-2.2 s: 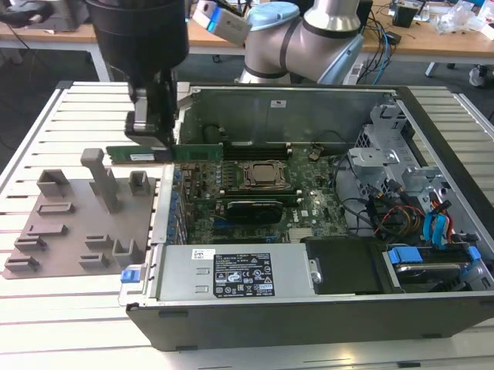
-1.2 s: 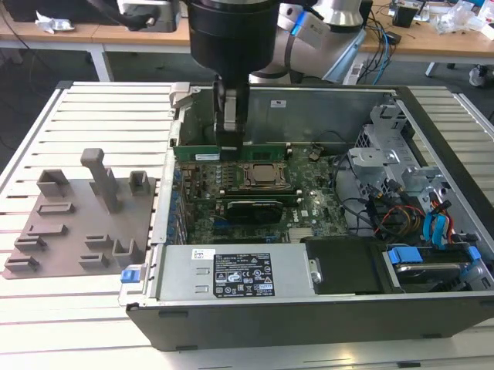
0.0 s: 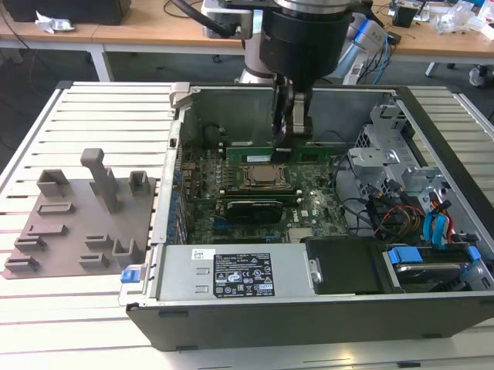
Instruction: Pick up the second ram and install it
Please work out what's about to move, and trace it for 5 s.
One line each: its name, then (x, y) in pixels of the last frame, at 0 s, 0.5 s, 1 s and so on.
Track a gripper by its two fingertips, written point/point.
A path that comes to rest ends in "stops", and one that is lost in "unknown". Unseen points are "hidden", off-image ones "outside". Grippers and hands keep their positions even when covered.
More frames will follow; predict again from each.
green RAM stick: (282, 155) (283, 156) (282, 155) (279, 153) (277, 151) (275, 148) (275, 148) (275, 150) (274, 154) (274, 159) (273, 163)
gripper: (280, 159)/(280, 161) (280, 160)/(280, 163) (278, 152)/(278, 154) (276, 153)/(276, 155) (273, 148)/(273, 150) (272, 148)/(272, 150) (272, 148)/(272, 150) (272, 150)/(273, 152) (272, 156)/(272, 158) (271, 160)/(271, 162) (271, 164)/(271, 166)

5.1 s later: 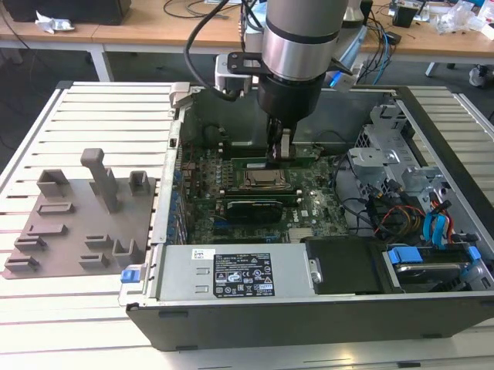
green RAM stick: (273, 164) (273, 167) (272, 170) (272, 171) (271, 173) (270, 175) (270, 177) (268, 179) (266, 182) (264, 184) (263, 186)
gripper: (271, 165)/(271, 166) (271, 168)/(272, 169) (271, 170)/(271, 172) (270, 171)/(270, 173) (269, 173)/(269, 175) (269, 175)/(269, 177) (268, 177)/(268, 179) (266, 179)/(267, 181) (263, 183)/(263, 184) (262, 185)/(262, 187) (261, 186)/(261, 188)

